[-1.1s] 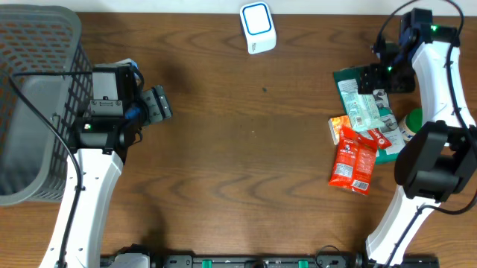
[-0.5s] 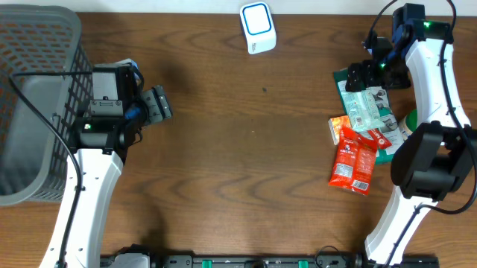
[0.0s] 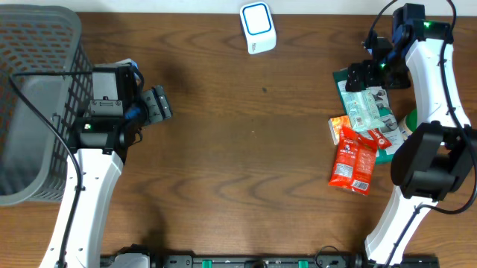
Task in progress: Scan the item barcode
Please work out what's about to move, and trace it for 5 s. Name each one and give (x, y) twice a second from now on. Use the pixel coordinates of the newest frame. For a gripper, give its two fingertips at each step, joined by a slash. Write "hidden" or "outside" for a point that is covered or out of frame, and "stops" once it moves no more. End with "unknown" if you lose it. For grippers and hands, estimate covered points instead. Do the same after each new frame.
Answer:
robot's right gripper: (348, 89)/(381, 87) (348, 88)/(382, 86) (386, 61)/(437, 53) (392, 115)/(460, 91) (395, 176)/(462, 163) (368, 155)/(428, 145) (358, 144)/(407, 140) (345, 153)/(385, 151) stops

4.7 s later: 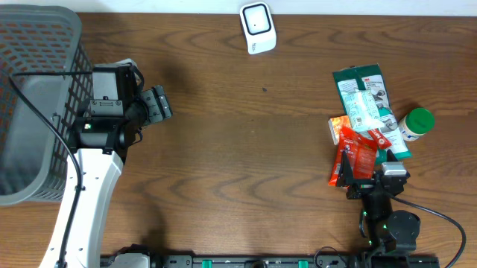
robot's left gripper: (132, 106)/(164, 97) (121, 101)/(156, 92) (82, 135)/(125, 128) (80, 201)/(123, 198) (66, 153)/(112, 157) (112, 140)/(147, 140) (130, 152)/(162, 149) (131, 151)/(166, 153) stops

